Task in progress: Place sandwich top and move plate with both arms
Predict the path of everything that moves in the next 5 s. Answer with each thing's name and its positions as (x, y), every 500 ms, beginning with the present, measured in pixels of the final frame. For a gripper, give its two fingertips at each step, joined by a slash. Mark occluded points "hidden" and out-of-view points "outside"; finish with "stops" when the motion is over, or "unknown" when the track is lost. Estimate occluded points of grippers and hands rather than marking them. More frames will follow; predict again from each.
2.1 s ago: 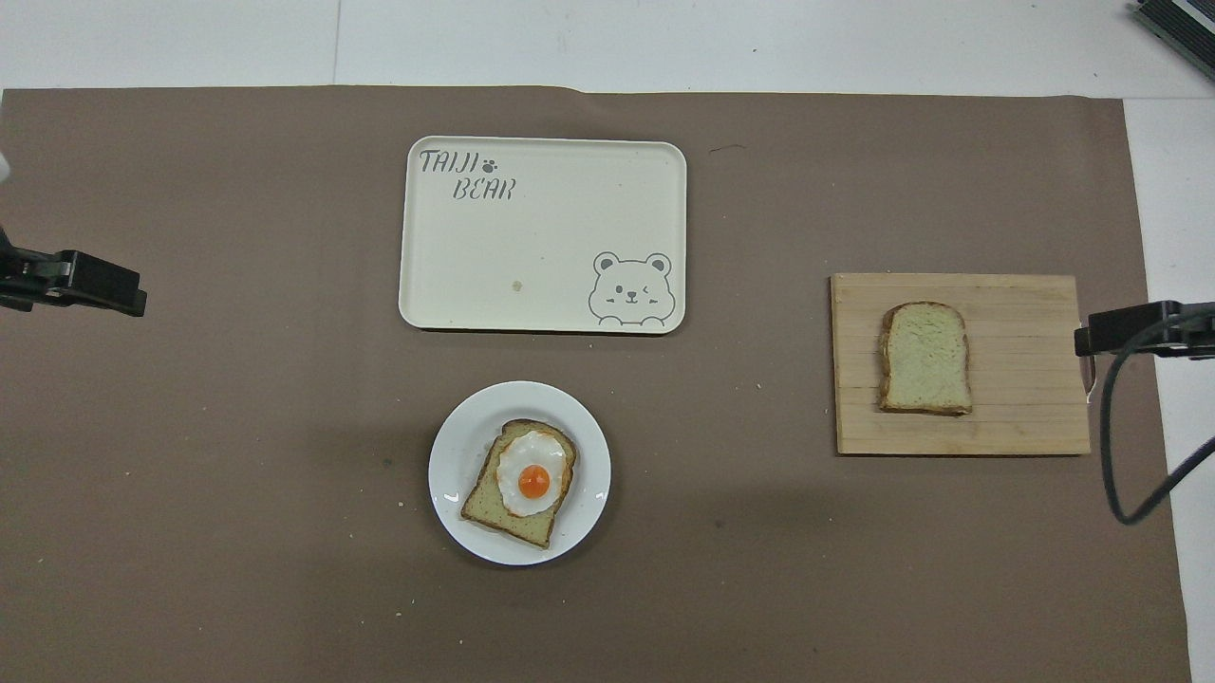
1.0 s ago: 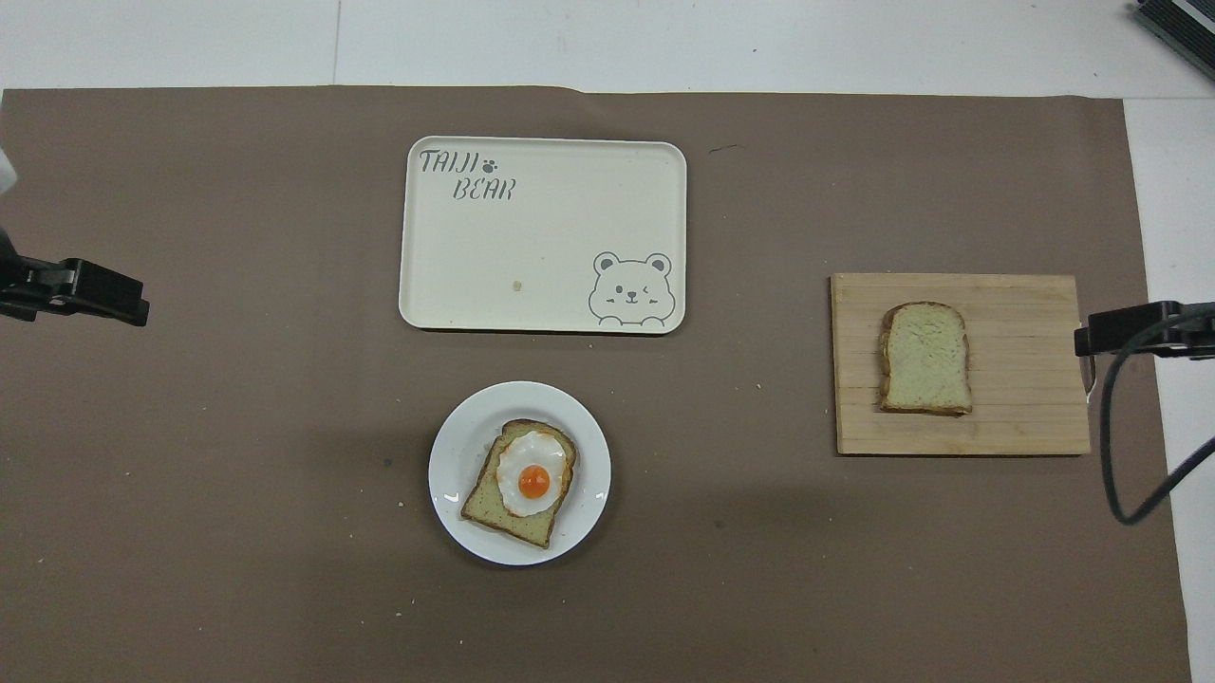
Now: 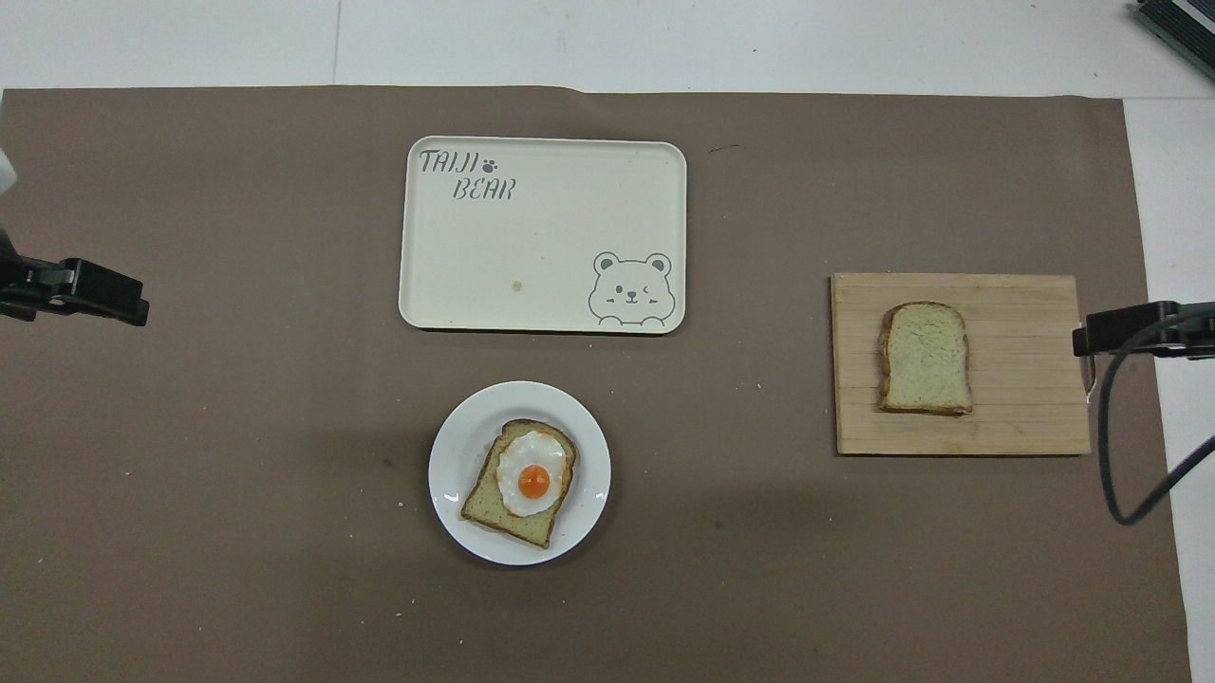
robot's right gripper: (1205, 343)/(1092, 340) (1213, 343)/(1100, 339) outside/(1104, 340) outside/(1109, 326) outside/(1107, 322) outside/(1105, 323) (1210, 329)/(1098, 324) (1143, 304)/(1044, 309) (1076, 271)/(992, 275) (1019, 283)/(946, 283) (1031, 318)/(965, 321)

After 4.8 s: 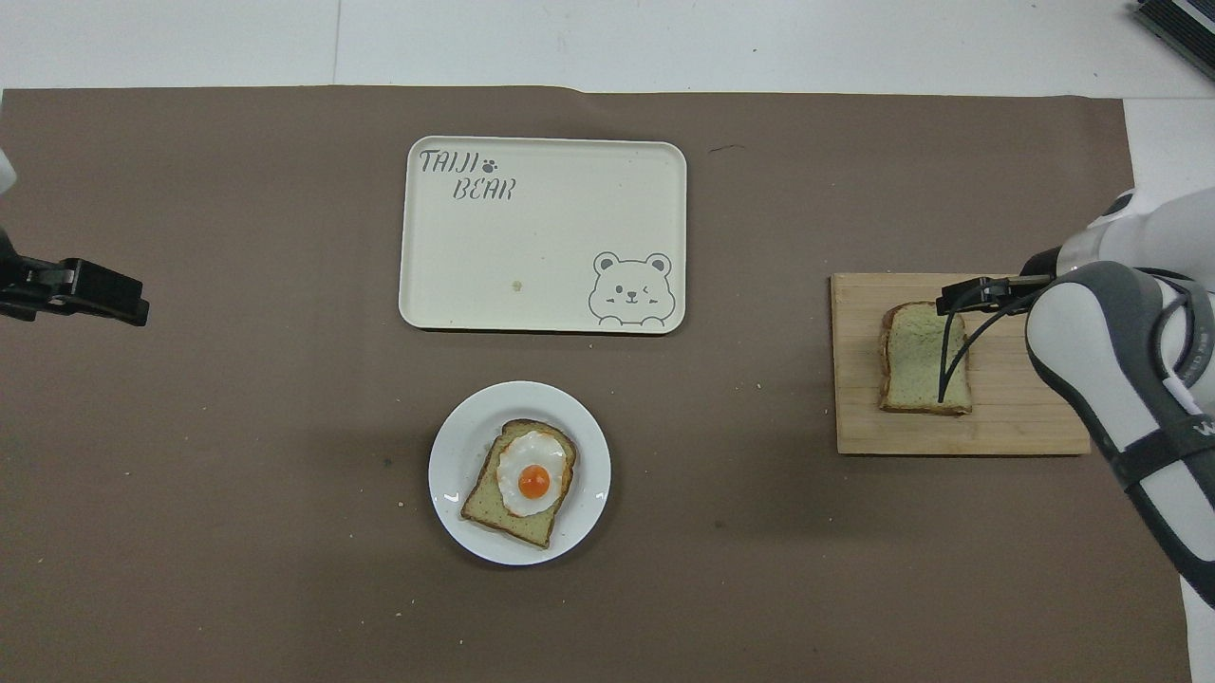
plain bread slice: (924, 359) (924, 359) (924, 359) (924, 359) (926, 357) (930, 353) (938, 340) (943, 349) (922, 376) (877, 391) (727, 417)
robot's right gripper: (1019, 303)/(951, 304) (1029, 327)/(964, 330) (1006, 337)/(947, 339) (980, 338)/(956, 339) (971, 338)/(969, 338) (972, 336)/(970, 336) (990, 313)/(987, 313) (995, 322)/(993, 322) (958, 354)/(956, 354) (858, 373)/(856, 373) (770, 390)/(767, 390)

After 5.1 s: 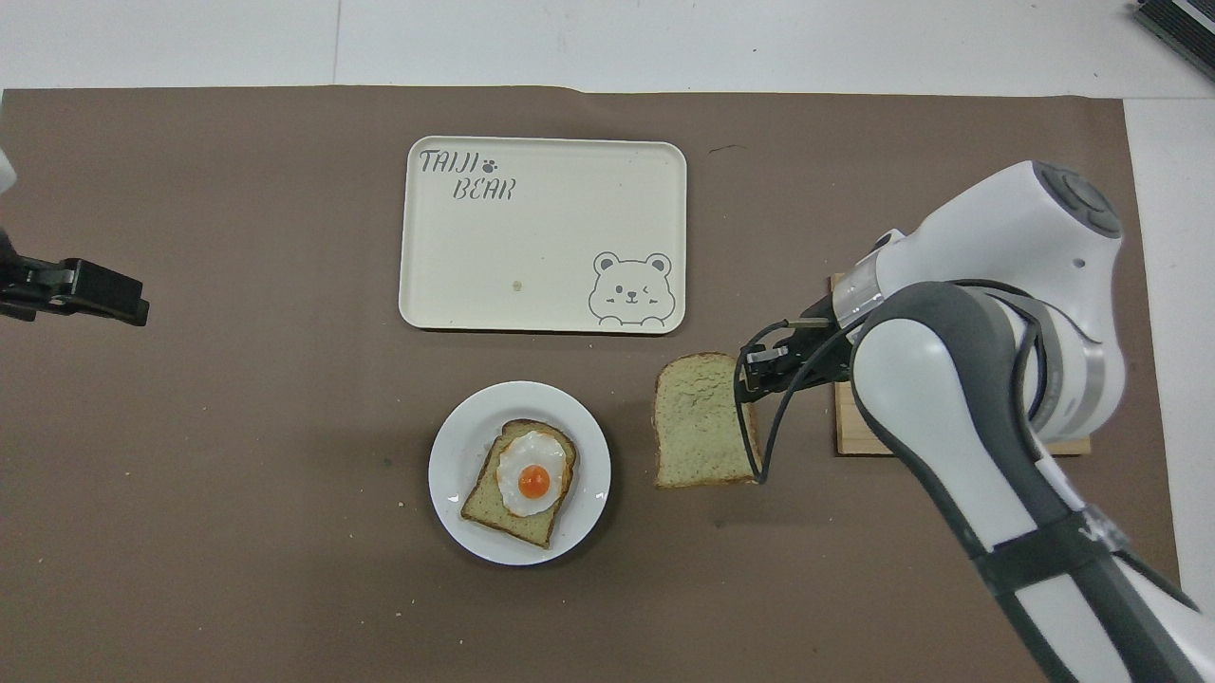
plain bread slice: (704, 421) (637, 431) (565, 454) (520, 470) stops
robot's left gripper: (135, 313)/(31, 309) (135, 313)/(31, 309) (135, 313)/(31, 309) (135, 313)/(31, 309) (135, 313)/(31, 309) (135, 313)/(31, 309) (138, 312)/(35, 309) (194, 309)/(106, 308) (313, 344)/(256, 344) (390, 418)/(349, 416) (454, 457)/(421, 454)
robot's right gripper: (754, 392)/(752, 392) (657, 411)/(654, 410) (588, 440)/(585, 440) (558, 449)/(555, 449) (558, 443)/(555, 444) (569, 443)/(560, 443) (631, 405)/(573, 407) (739, 329)/(667, 332) (844, 307)/(763, 307) (946, 302)/(857, 294) (1037, 309)/(945, 300)

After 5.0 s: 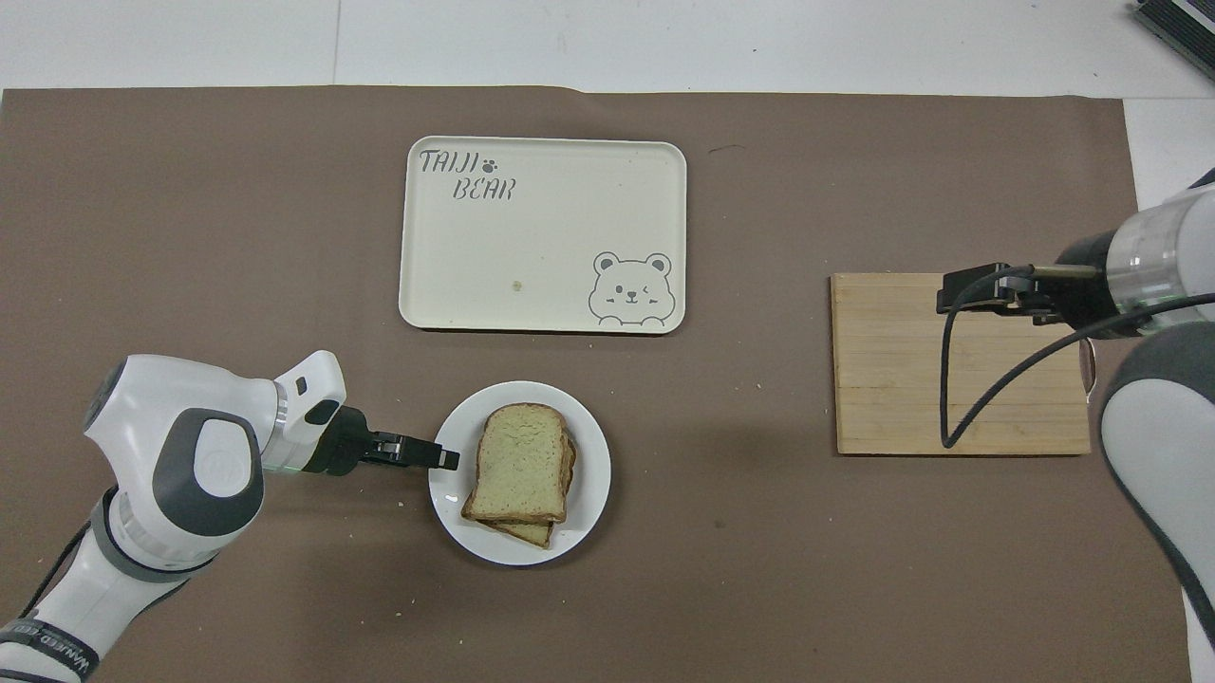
plain bread slice: (518, 465) (524, 465) (526, 463) (502, 420) (505, 316) (509, 246) (524, 215) (538, 211) stops
round white plate: (520, 472) (524, 474) (526, 470) (501, 429) (503, 326) (505, 257) (519, 225) (534, 222) stops
bread slice with fried egg: (520, 484) (526, 486) (528, 482) (503, 440) (507, 337) (509, 266) (524, 232) (538, 228) stops
robot's left gripper: (454, 457)/(421, 454) (453, 473)/(445, 472) (453, 470)/(450, 470) (421, 435)/(420, 435) (422, 332)/(421, 333) (426, 264)/(425, 265) (463, 238)/(461, 239) (431, 208)/(409, 227) (354, 216)/(305, 237) (254, 244)/(176, 254) (136, 314)/(27, 318)
robot's right gripper: (1037, 309)/(944, 300) (1138, 307)/(1033, 296) outside/(1097, 304) outside/(1109, 312) outside/(1138, 348) outside/(1151, 342) outside/(1151, 341) outside/(1151, 341) outside/(1146, 328) outside/(1122, 328) outside/(1123, 330)

